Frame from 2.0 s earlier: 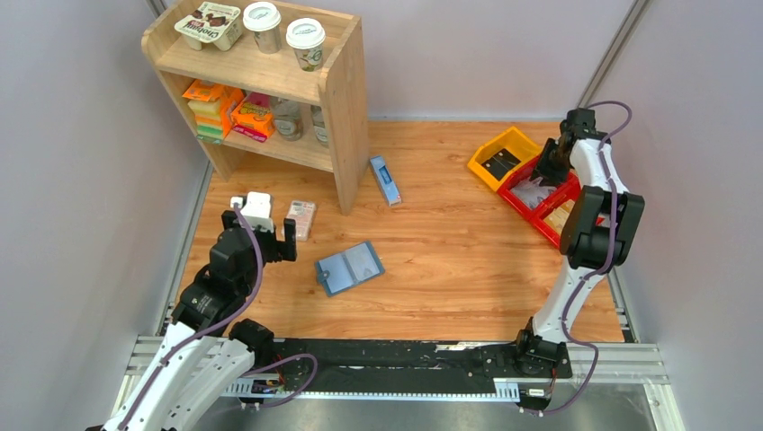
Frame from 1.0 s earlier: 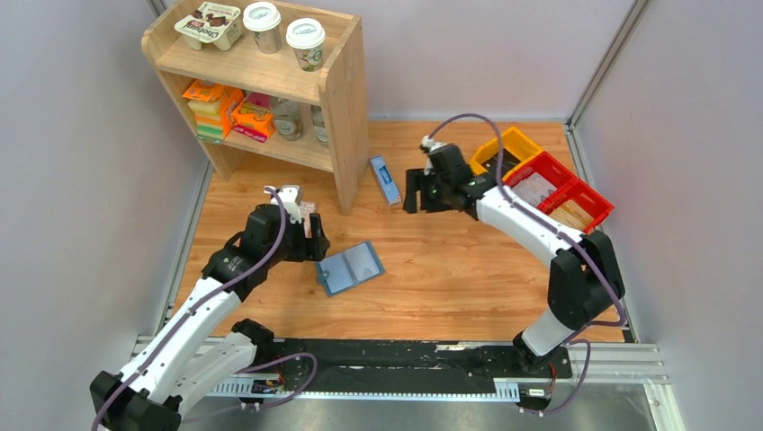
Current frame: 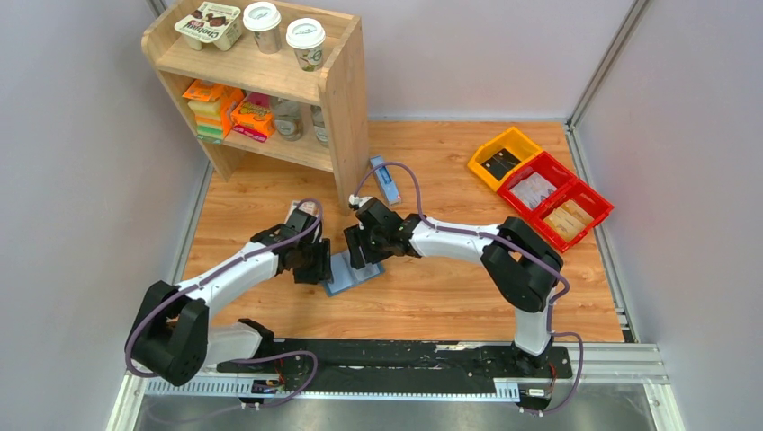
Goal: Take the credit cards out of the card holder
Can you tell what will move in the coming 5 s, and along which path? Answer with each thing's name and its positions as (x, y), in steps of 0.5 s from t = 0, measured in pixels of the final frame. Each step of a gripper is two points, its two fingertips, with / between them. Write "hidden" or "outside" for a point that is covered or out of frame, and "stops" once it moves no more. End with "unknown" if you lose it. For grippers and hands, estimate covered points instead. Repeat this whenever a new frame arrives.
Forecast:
robot's left gripper: (318, 281)/(332, 280) (322, 284)/(330, 283) (326, 284)/(333, 283) (328, 284)/(334, 283) (328, 284)/(334, 283) (329, 284)/(334, 283) (329, 284)/(334, 283) (329, 284)/(335, 283) (316, 272)/(331, 268) (344, 254)/(355, 249) (355, 258)/(364, 252)
robot's right gripper: (353, 264)/(371, 256) (354, 265)/(369, 259) (341, 271)/(352, 265) (341, 271)/(357, 263) (357, 257)/(379, 247) (358, 262)/(379, 252) (349, 267)/(365, 260) (338, 274)/(354, 267) (341, 272)/(355, 267) (366, 245)/(379, 243) (374, 252)/(382, 250)

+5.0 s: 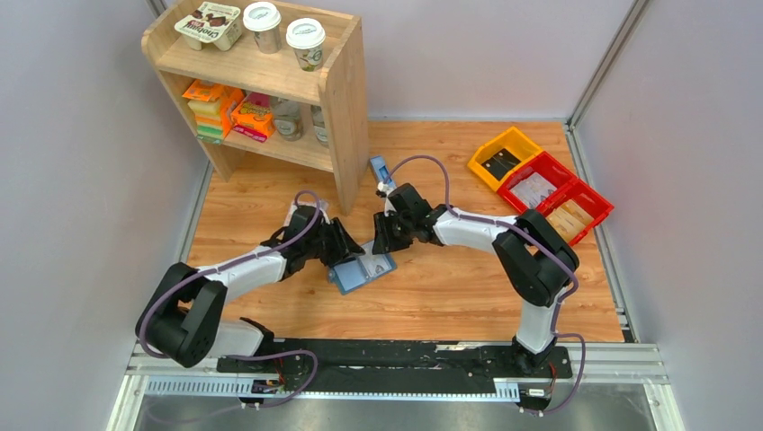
robot's left gripper: (356, 257)/(364, 251) (355, 265)/(363, 258) (357, 263)/(361, 258) (358, 259)/(362, 255) (358, 262)/(363, 256) (350, 262)/(357, 257) (348, 269)/(353, 265) stops

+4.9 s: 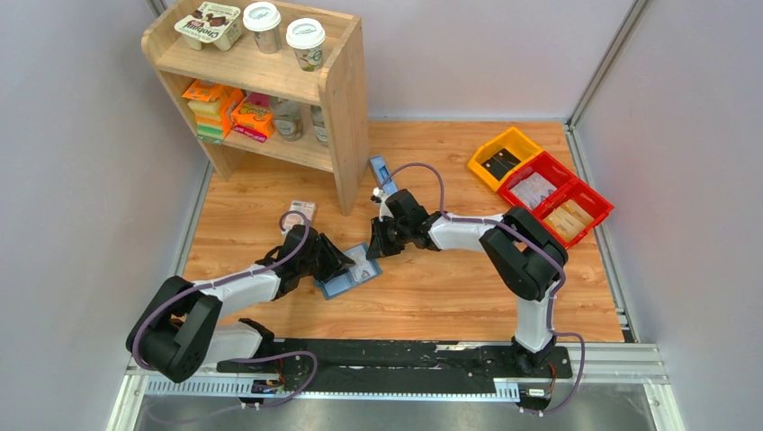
robot's left gripper: (346, 269)/(353, 262) (349, 267)/(354, 262) (350, 264)/(353, 261) (351, 261)/(354, 258) (354, 262)/(355, 261) (351, 263)/(351, 263) (347, 267)/(347, 267) (352, 262)/(352, 262) (349, 249)/(350, 249) (343, 268)/(343, 268) (341, 268)/(343, 267)

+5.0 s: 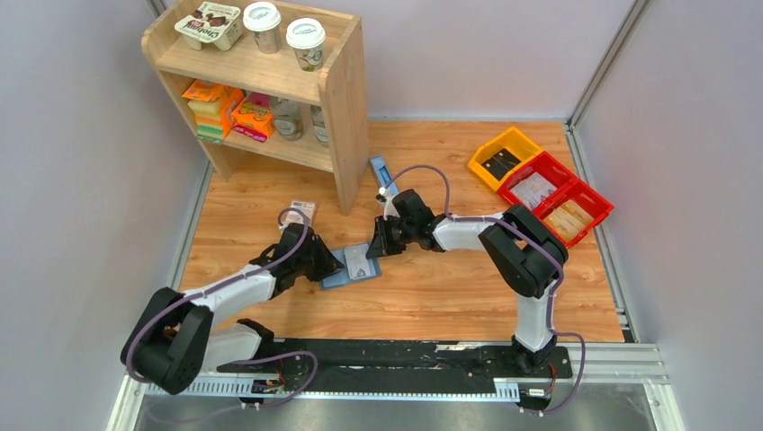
silver credit card: (359, 263) (358, 263) (358, 263) (359, 262) (360, 261) (359, 260) (355, 260) (345, 264) (337, 255) (337, 222) (344, 200)
robot's left gripper: (340, 268)/(343, 266) (340, 260)/(351, 252) (344, 264)/(355, 256) (349, 262)/(354, 259) (351, 257)/(351, 257) (356, 258)/(359, 254) (355, 255)/(355, 255) (347, 262)/(347, 262) (335, 260)/(335, 260) (334, 223)/(334, 223) (345, 200)/(345, 200)
robot's right gripper: (368, 256)/(369, 256) (367, 256)/(368, 256) (367, 256)/(368, 256) (368, 256)/(368, 256) (368, 255)/(368, 255) (368, 255)/(368, 255) (367, 255)/(368, 255) (367, 255)/(367, 255) (365, 254)/(370, 253) (365, 227)/(382, 226) (356, 216)/(365, 216)

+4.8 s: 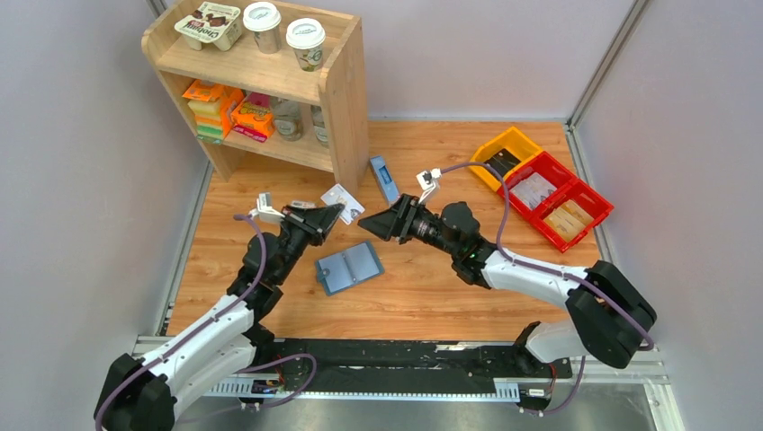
silver credit card: (342, 204) (347, 192) (350, 190) (426, 187) (499, 185) (536, 186) stops
robot's left gripper: (341, 204)/(341, 204) (347, 192)/(347, 192) (343, 200)/(345, 195) (314, 217)/(336, 212) (266, 234)/(296, 232) (258, 235)/(289, 234) (261, 236)/(291, 235) (282, 239)/(311, 240) (311, 256)/(334, 255) (310, 271)/(332, 269) (318, 279)/(328, 278)
robot's right gripper: (360, 220)/(370, 220) (350, 202)/(353, 202) (354, 203)/(354, 203) (412, 201)/(412, 201) (513, 185)/(513, 185) (529, 187)/(529, 187) (525, 191)/(532, 195) (522, 167)/(542, 175) (392, 226)/(412, 223) (360, 259)/(377, 255) (359, 263)/(375, 259)

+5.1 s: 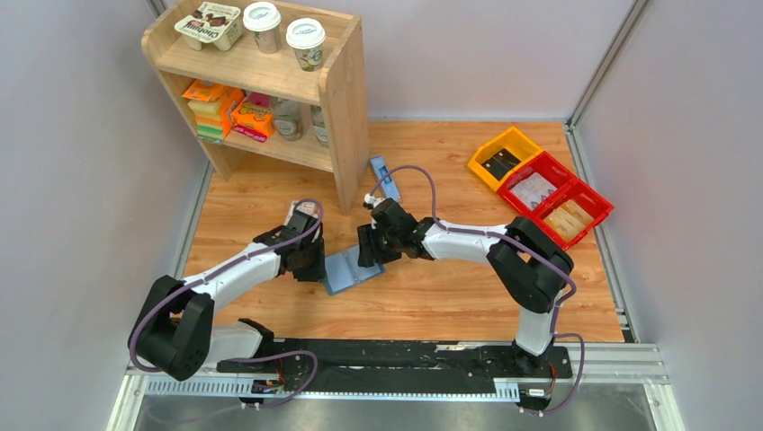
robot's left gripper: (319, 279)/(326, 278) (324, 278)/(329, 277) (325, 278)/(331, 277) (306, 265)/(328, 260) (321, 257)/(342, 251) (335, 251)/(353, 244) (337, 260)/(354, 252) (335, 263)/(352, 256) (352, 264)/(365, 259) (324, 248)/(343, 243) (318, 270)/(326, 268)
robot's right gripper: (360, 264)/(374, 259) (351, 265)/(364, 260) (347, 264)/(358, 260) (384, 240)/(403, 237) (376, 237)/(389, 234) (365, 255)/(367, 255) (369, 263)/(370, 262) (368, 262)/(370, 262) (367, 263)/(369, 262) (358, 264)/(372, 258) (340, 268)/(360, 255)

